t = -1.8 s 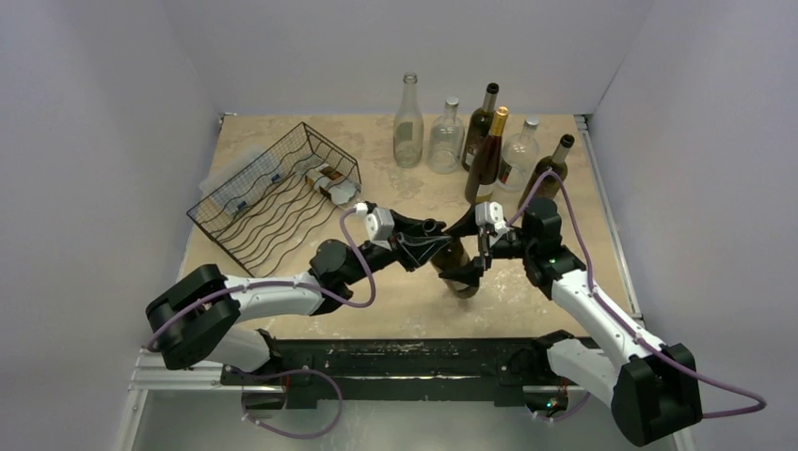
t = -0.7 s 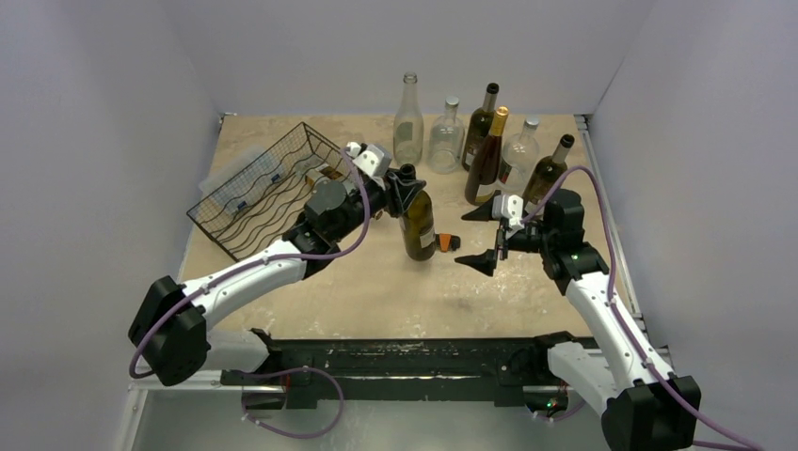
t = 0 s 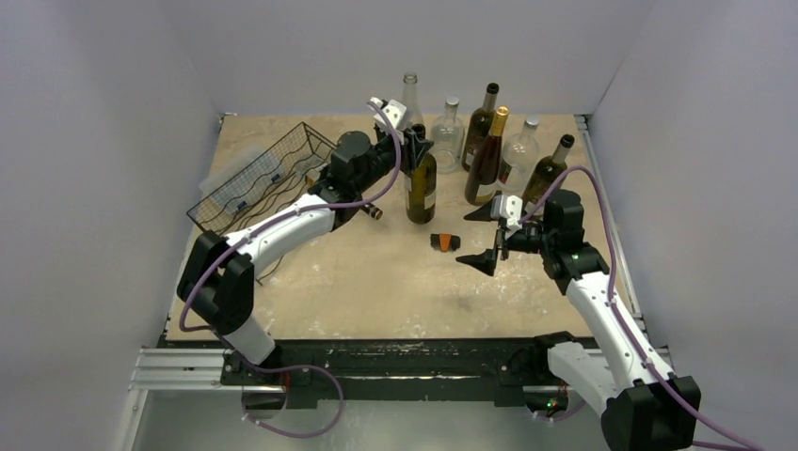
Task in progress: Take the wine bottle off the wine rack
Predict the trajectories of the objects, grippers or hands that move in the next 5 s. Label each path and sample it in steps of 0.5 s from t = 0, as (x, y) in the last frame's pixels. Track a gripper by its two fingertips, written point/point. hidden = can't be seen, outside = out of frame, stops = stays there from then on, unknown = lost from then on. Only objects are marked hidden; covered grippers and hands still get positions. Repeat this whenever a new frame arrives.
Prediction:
robot's left gripper: (423, 135)/(431, 140) (425, 127)/(433, 131) (430, 120)/(438, 124) (422, 115)/(444, 128) (410, 111)/(439, 129) (398, 110)/(430, 130) (365, 121)/(399, 139) (321, 177)/(358, 195) (300, 202)/(339, 219) (268, 206)/(311, 215) (252, 207)/(298, 212)
robot's right gripper: (456, 257)/(464, 218) (457, 255)/(465, 216) (457, 256)/(465, 217) (457, 256)/(464, 217) (458, 256)/(466, 217) (459, 255)/(467, 216) (462, 256)/(470, 218) (469, 262)/(475, 221) (450, 273)/(445, 231) (406, 259)/(404, 219) (374, 236)/(382, 201)

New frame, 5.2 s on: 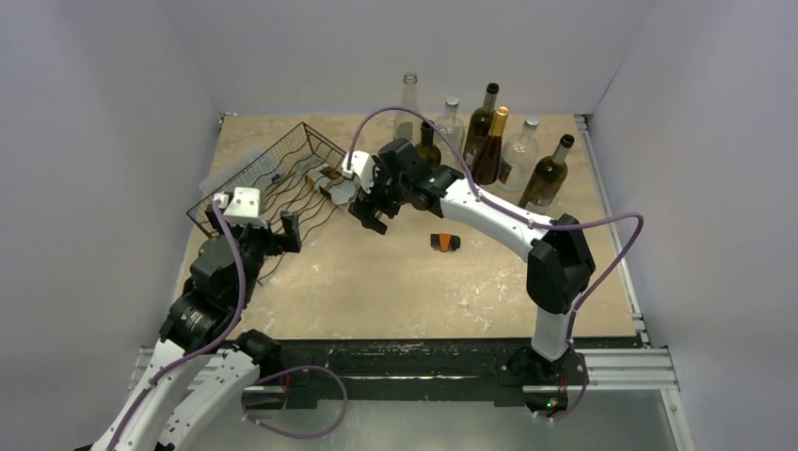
clear square bottle with gold label: (339, 189) (339, 189) (339, 189) (339, 191) (344, 196) (352, 204) (358, 213) (361, 230) (375, 242) (392, 255) (409, 260)
robot's left gripper: (250, 208)/(296, 212) (246, 209)/(292, 212) (245, 209)/(292, 212) (245, 209)/(292, 212) (245, 209)/(291, 212) (245, 209)/(291, 212) (245, 209)/(292, 212) (263, 208)/(305, 218) (302, 210)/(335, 232) (352, 232)/(372, 268) (382, 253)/(396, 295)
robot's right gripper: (364, 224)/(377, 192) (350, 212)/(370, 184) (352, 216)/(369, 196) (355, 214)/(367, 201) (359, 213)/(366, 204) (368, 219)/(375, 210) (383, 231)/(389, 222) (389, 242)/(394, 233) (403, 250)/(408, 239) (431, 261)/(433, 250) (440, 268)/(441, 256)

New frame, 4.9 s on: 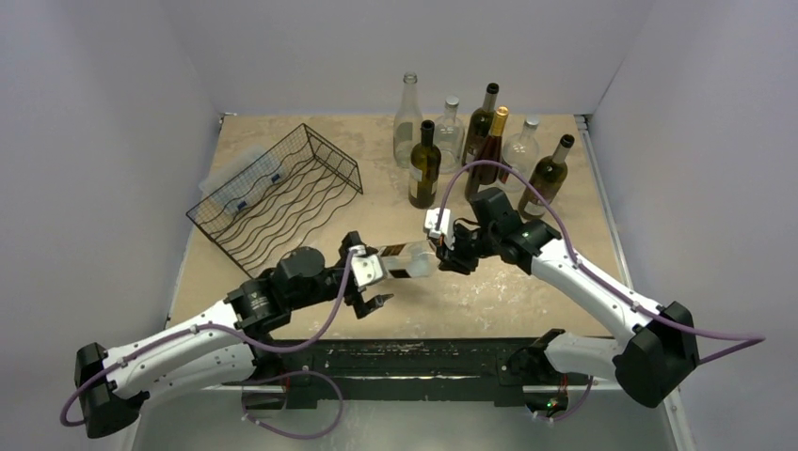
clear square bottle with gold label: (409, 259) (405, 265) (403, 266) (401, 267) (400, 268) (406, 268) (414, 273) (424, 283) (434, 288) (443, 290) (450, 290)
robot's left gripper: (378, 252)/(393, 293) (399, 250)/(415, 288) (410, 248)/(428, 285) (410, 251)/(427, 286) (406, 250)/(421, 277) (404, 251)/(419, 274) (407, 261)/(424, 284) (424, 268)/(439, 293) (437, 274)/(451, 298) (445, 273)/(458, 298) (450, 274)/(463, 299)
robot's right gripper: (439, 267)/(441, 256) (440, 273)/(441, 262) (440, 274)/(441, 263) (440, 274)/(441, 263) (439, 275)/(440, 264) (441, 283)/(443, 253) (452, 277)/(450, 230) (453, 286)/(446, 241) (451, 295)/(439, 253) (447, 283)/(439, 258) (450, 269)/(446, 256)

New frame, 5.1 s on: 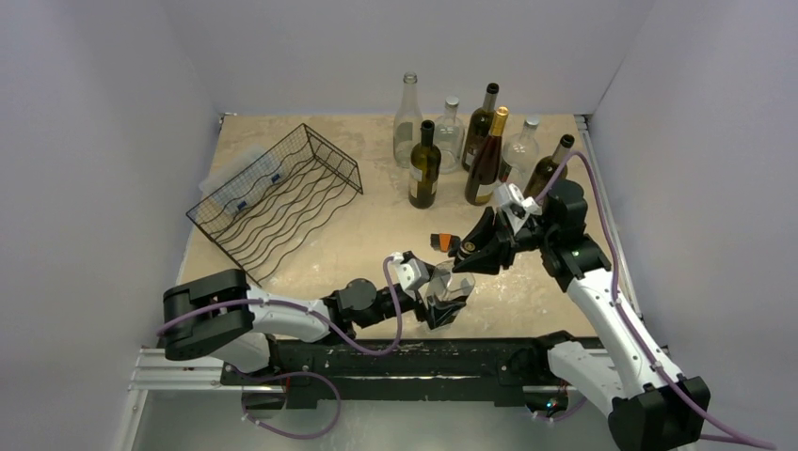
clear square bottle with gold label: (451, 289) (469, 273) (488, 252) (501, 223) (505, 208) stops
robot's left gripper: (450, 271)/(465, 300) (441, 255)/(462, 291) (404, 256)/(430, 287) (373, 265)/(402, 290) (360, 269)/(390, 291) (358, 271)/(388, 292) (355, 269)/(385, 290) (316, 229)/(351, 241) (295, 206)/(326, 204) (292, 222)/(322, 221) (292, 231)/(321, 229)
robot's right gripper: (453, 267)/(449, 254) (467, 248)/(466, 236) (479, 226)/(483, 215) (496, 187)/(504, 179) (504, 169)/(513, 163) (504, 168)/(518, 160) (509, 168)/(539, 148) (518, 170)/(558, 149) (542, 174)/(589, 166) (557, 182)/(605, 184) (558, 188)/(606, 190)

